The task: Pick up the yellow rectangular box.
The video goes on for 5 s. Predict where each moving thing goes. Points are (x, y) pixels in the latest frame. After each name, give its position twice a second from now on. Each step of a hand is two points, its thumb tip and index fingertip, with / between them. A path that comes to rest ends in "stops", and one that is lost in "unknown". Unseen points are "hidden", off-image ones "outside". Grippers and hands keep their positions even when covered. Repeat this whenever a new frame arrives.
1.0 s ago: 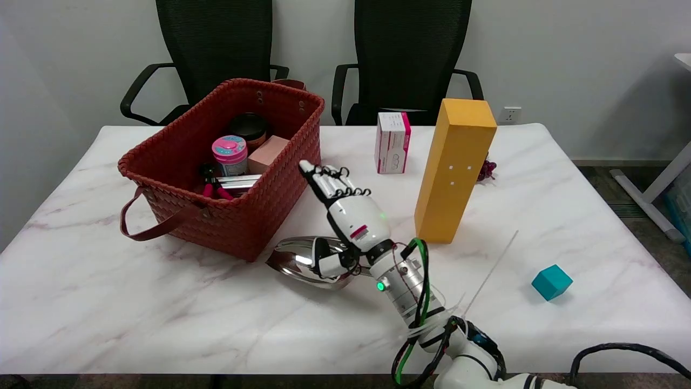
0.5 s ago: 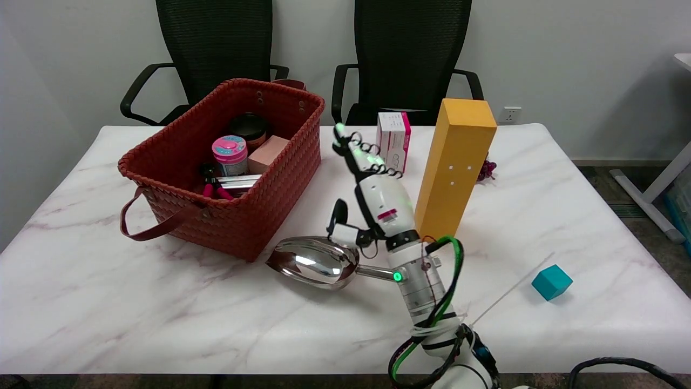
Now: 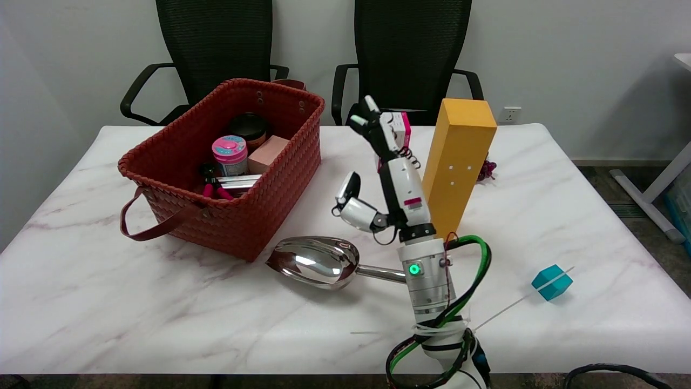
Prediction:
white five-fingered robot hand: (354, 174)/(354, 117) (382, 140)/(373, 99) (393, 123)/(406, 71) (402, 113)/(471, 42) (402, 123)/(513, 52) (396, 141)/(529, 89) (391, 160)/(544, 126) (411, 172)/(544, 153) (422, 170)/(537, 161) (416, 168)/(519, 163) (411, 165)/(506, 162)

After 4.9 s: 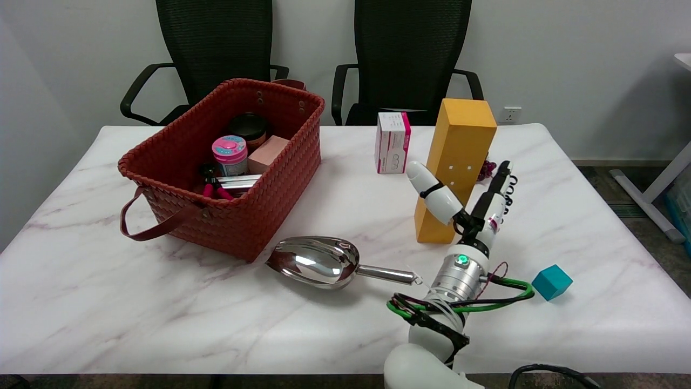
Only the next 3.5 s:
yellow rectangular box: (453, 171) (453, 171) (453, 171) (451, 169) (455, 168) (456, 164) (455, 158) (453, 151)
white five-fingered robot hand: (411, 165)/(506, 162) (409, 163)/(504, 160) (406, 159)/(500, 155) (402, 156)/(492, 150) (419, 159)/(495, 150) (426, 155)/(493, 149) (426, 146)/(487, 148) (426, 137)/(480, 146)

